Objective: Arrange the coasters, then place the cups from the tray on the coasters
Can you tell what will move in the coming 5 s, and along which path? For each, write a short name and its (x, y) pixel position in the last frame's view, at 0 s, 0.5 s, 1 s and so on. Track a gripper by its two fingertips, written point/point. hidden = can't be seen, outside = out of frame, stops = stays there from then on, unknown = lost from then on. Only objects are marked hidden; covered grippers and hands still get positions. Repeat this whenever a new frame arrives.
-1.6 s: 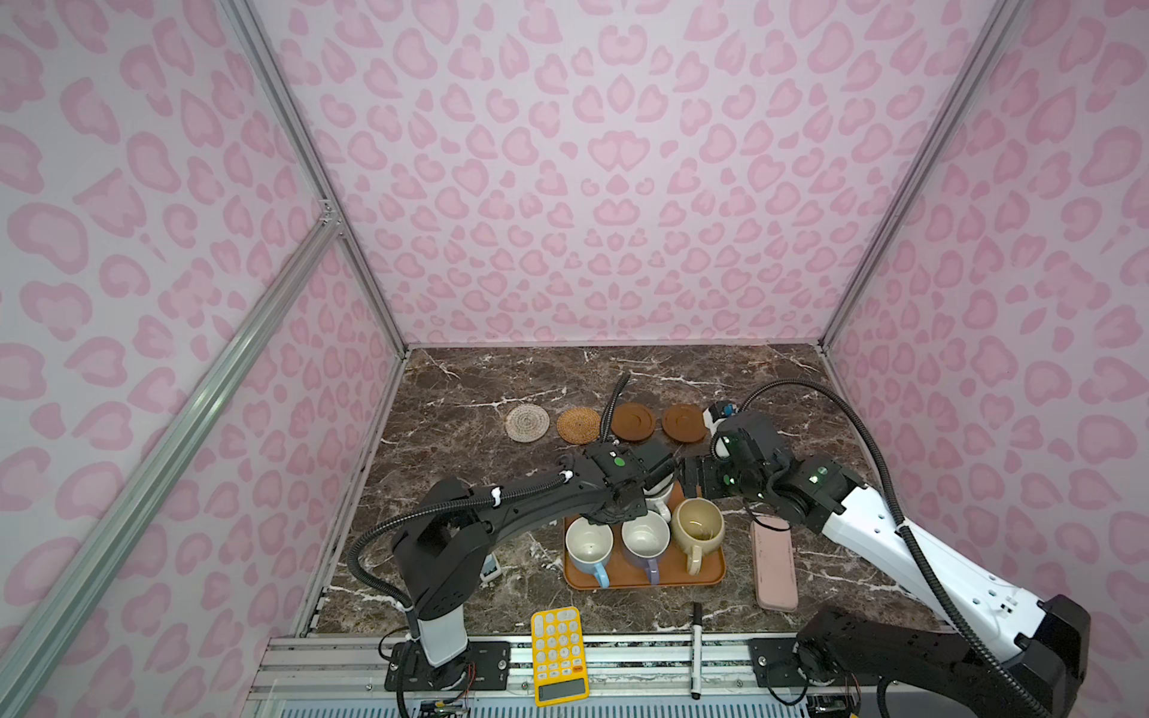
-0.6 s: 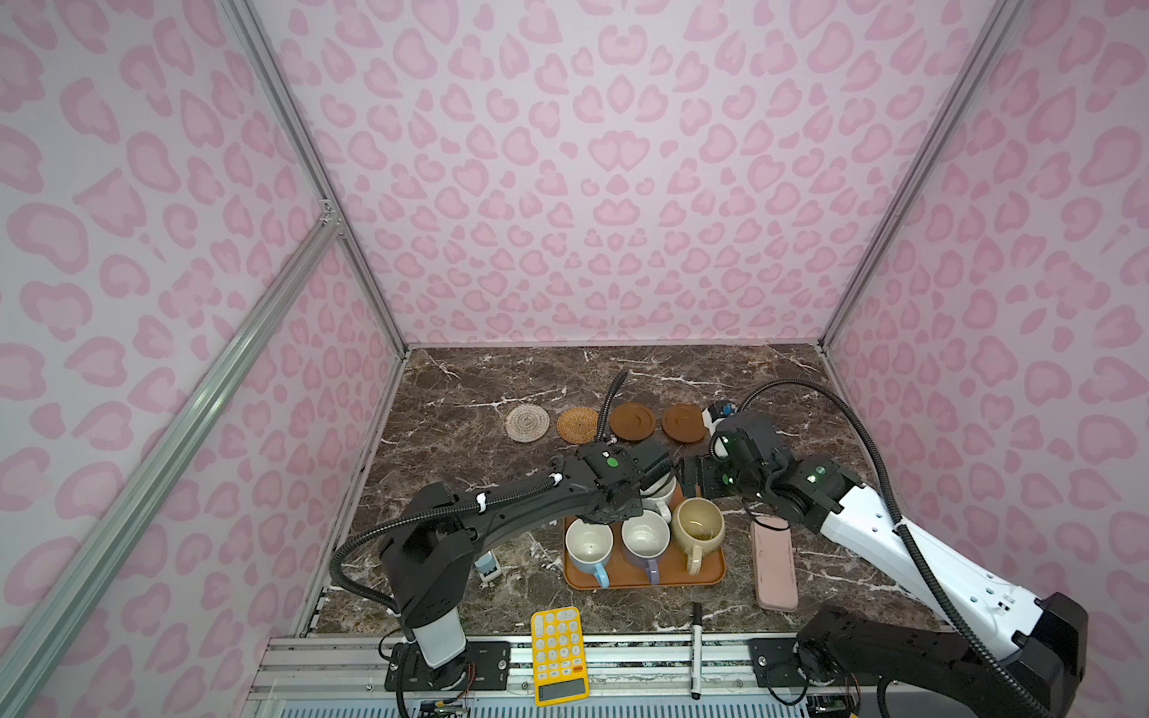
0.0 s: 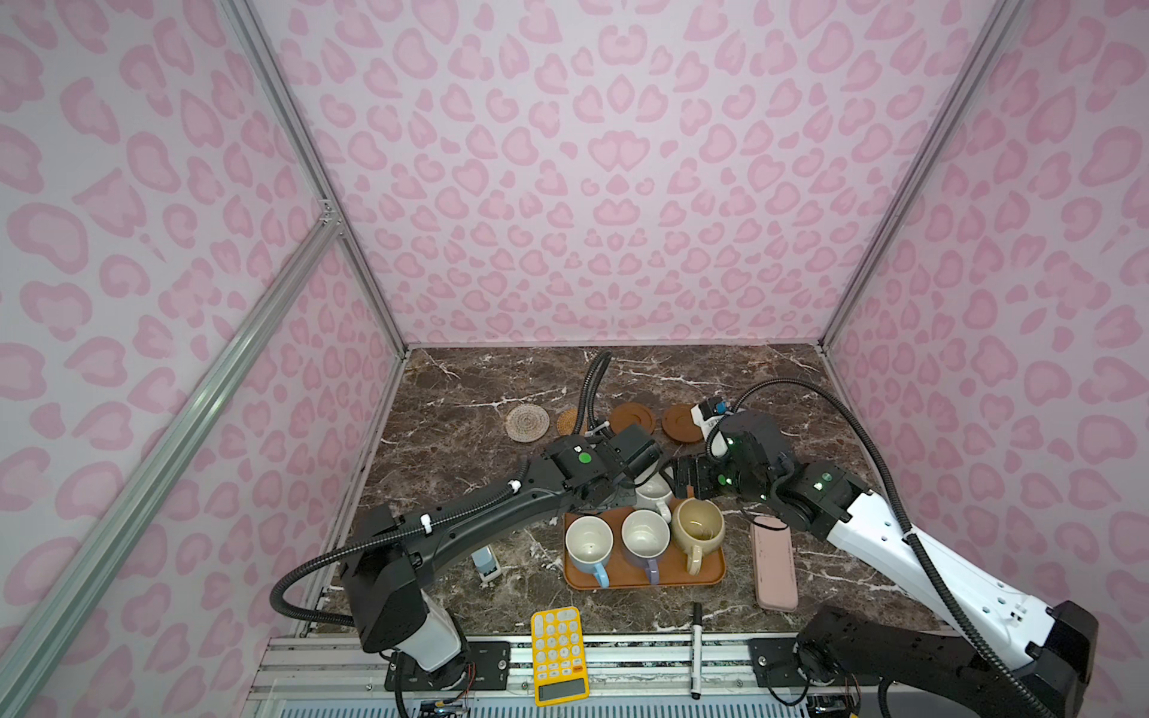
robot's left gripper: (607, 486)/(613, 486) (574, 457)/(580, 456) (530, 423)/(536, 422) (507, 413)/(512, 412) (511, 408)/(516, 408) (517, 418)/(521, 418) (519, 418)/(524, 417) (512, 420)/(530, 417) (497, 412)/(537, 405) (485, 398)/(528, 387) (524, 429)/(571, 423)
robot's right gripper: (660, 468)/(703, 460) (649, 457)/(691, 449) (601, 439)/(643, 428) (589, 424)/(631, 417) (596, 428)/(638, 423) (599, 432)/(640, 426) (603, 437)/(644, 431) (611, 443)/(653, 437) (622, 440)/(663, 436) (640, 444)/(683, 436) (658, 473)/(701, 462)

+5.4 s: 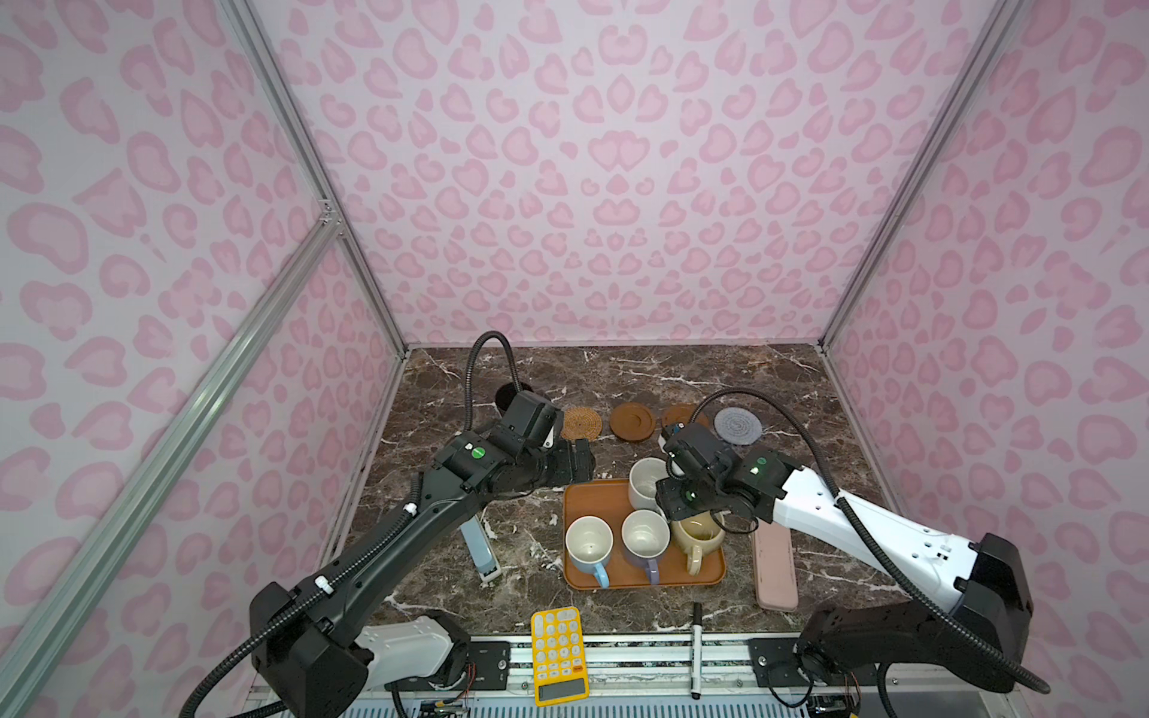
white mug: (652, 486) (652, 486) (651, 486) (650, 486) (650, 486) (649, 483) (639, 466) (616, 438) (602, 417) (596, 411) (587, 410)
robot's left gripper: (549, 468)/(594, 460) (571, 484)/(614, 476) (575, 484)/(618, 476) (577, 484)/(620, 475) (577, 482)/(620, 473) (575, 479)/(618, 470) (574, 465)/(618, 455) (545, 440)/(586, 423) (525, 432)/(563, 412) (521, 433)/(558, 412) (516, 436)/(551, 416)
robot's right gripper: (657, 501)/(683, 493) (654, 508)/(669, 504) (653, 511)/(666, 507) (656, 511)/(666, 509) (654, 511)/(665, 508) (656, 508)/(663, 506) (652, 492)/(659, 491) (622, 457)/(629, 455) (606, 435)/(613, 433) (600, 426)/(607, 425) (587, 424)/(593, 423)

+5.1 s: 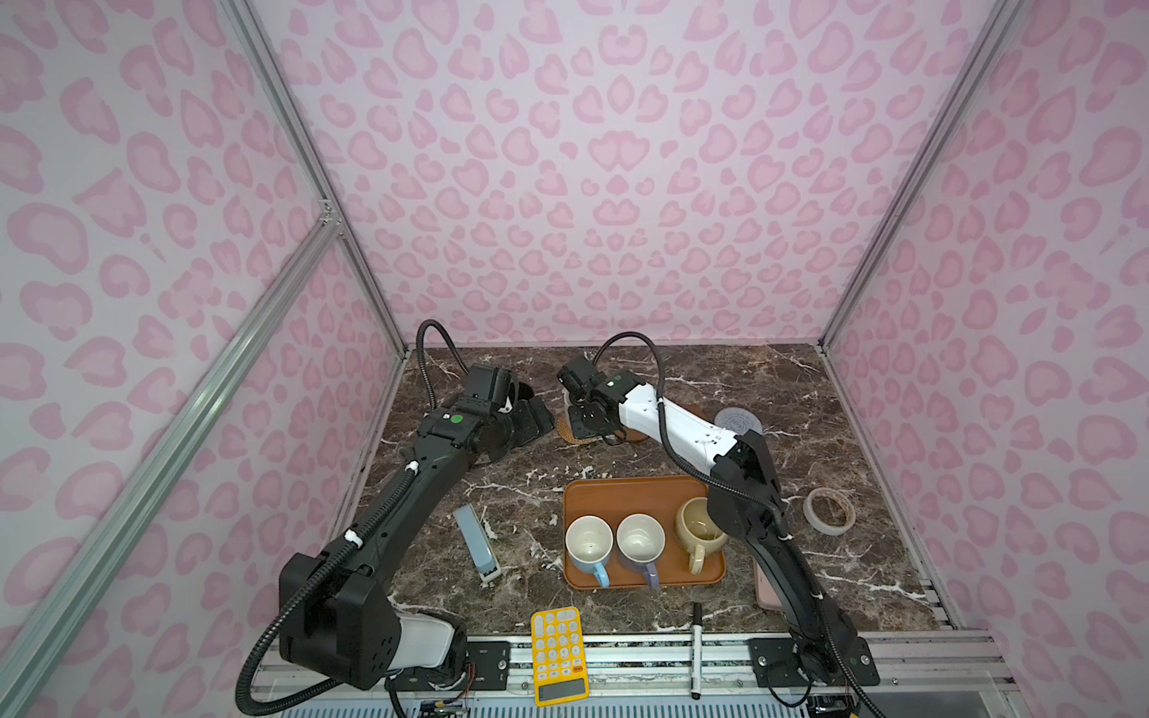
robot's left gripper: (516, 437)/(551, 416) (516, 446)/(551, 425) (516, 447)/(551, 426) (516, 448)/(551, 427) (514, 448)/(550, 427) (513, 457)/(552, 437) (533, 487)/(576, 475) (546, 530)/(592, 522) (549, 556)/(596, 551) (564, 567)/(612, 566) (567, 569)/(605, 569)
robot's right gripper: (585, 427)/(591, 425) (582, 428)/(589, 426) (580, 425)/(586, 424) (580, 423)/(586, 422) (575, 424)/(593, 420) (581, 415)/(625, 407) (613, 434)/(659, 426) (643, 467)/(690, 460) (647, 473)/(694, 467) (653, 474)/(699, 469) (660, 483)/(707, 480)

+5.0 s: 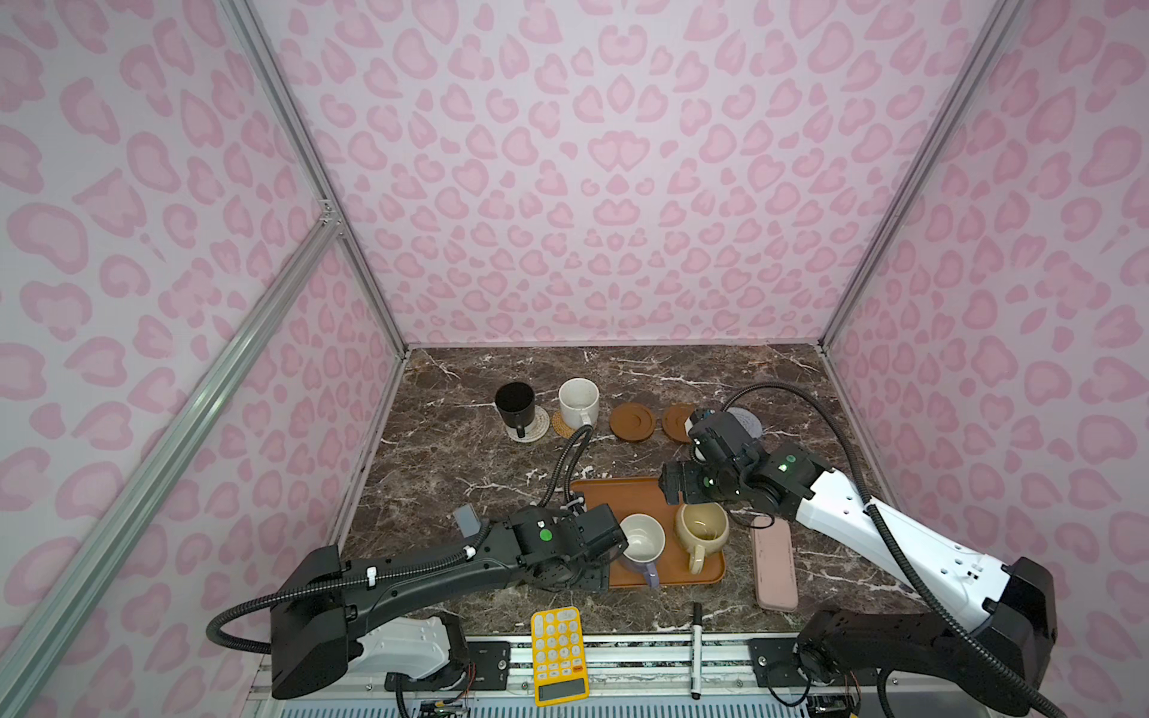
robot's left gripper: (567, 569)/(605, 569) (578, 561)/(601, 563) (587, 559)/(593, 559) (586, 557)/(591, 557) (588, 548)/(593, 549) (594, 509)/(599, 509) (620, 450)/(625, 450) (627, 414)/(631, 414) (632, 416)/(636, 416) (626, 418)/(641, 417) (616, 416)/(652, 411)
robot's right gripper: (660, 483)/(707, 480) (658, 486)/(704, 484) (658, 489)/(704, 487) (658, 487)/(703, 484) (661, 482)/(705, 480) (666, 475)/(709, 476) (684, 459)/(726, 467) (692, 460)/(733, 471) stops

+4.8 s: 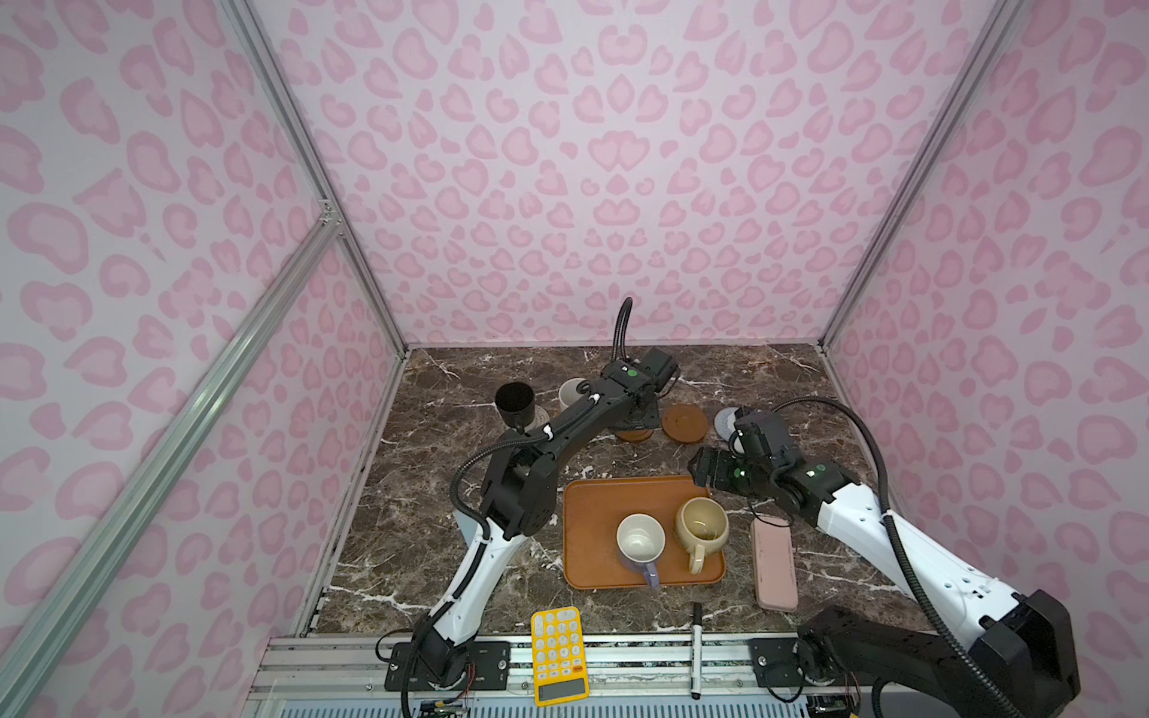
robot's left gripper: (621, 419)/(646, 415) (610, 407)/(652, 400) (588, 420)/(634, 412) (566, 465)/(612, 457) (560, 498)/(603, 490) (556, 508)/(599, 500) stops
robot's right gripper: (689, 466)/(730, 476) (697, 468)/(741, 473) (668, 493)/(710, 481) (652, 530)/(691, 509) (640, 562)/(668, 544) (639, 574)/(662, 560) (642, 574)/(663, 563) (642, 567)/(659, 559) (640, 566)/(651, 560) stops

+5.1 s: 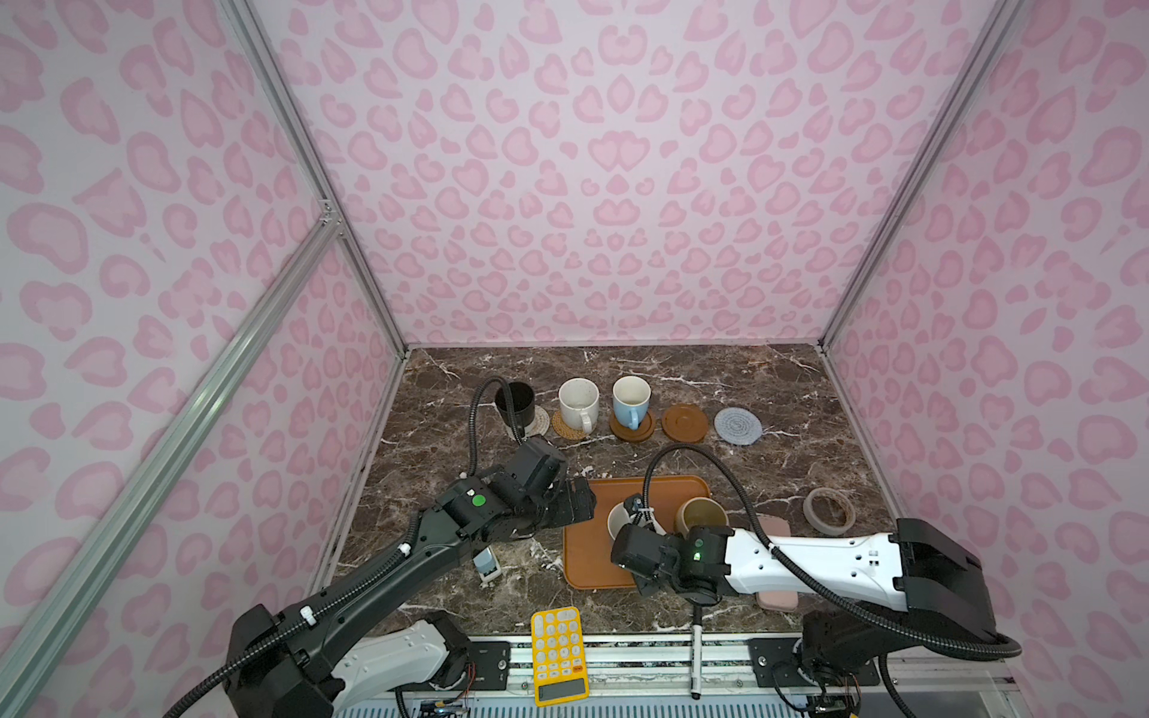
lavender mug: (630, 530) (632, 517) (634, 504) (651, 479) (673, 453) (700, 421) (695, 411) stops
robot's left gripper: (554, 508)/(595, 498) (557, 490)/(599, 478) (551, 484)/(593, 471) (556, 470)/(597, 457) (578, 453)/(619, 441) (603, 431)/(644, 421) (616, 419)/(656, 410) (617, 423)/(657, 415) (615, 428)/(655, 419) (611, 426)/(651, 417) (600, 437)/(641, 431)
robot's right gripper: (641, 560)/(648, 556) (641, 548)/(648, 545) (641, 534)/(648, 532) (655, 509)/(662, 507) (679, 480)/(686, 479) (708, 444)/(714, 445) (695, 433)/(701, 433) (691, 426)/(697, 425) (687, 435)/(700, 435) (675, 427)/(718, 426) (694, 457)/(744, 456)

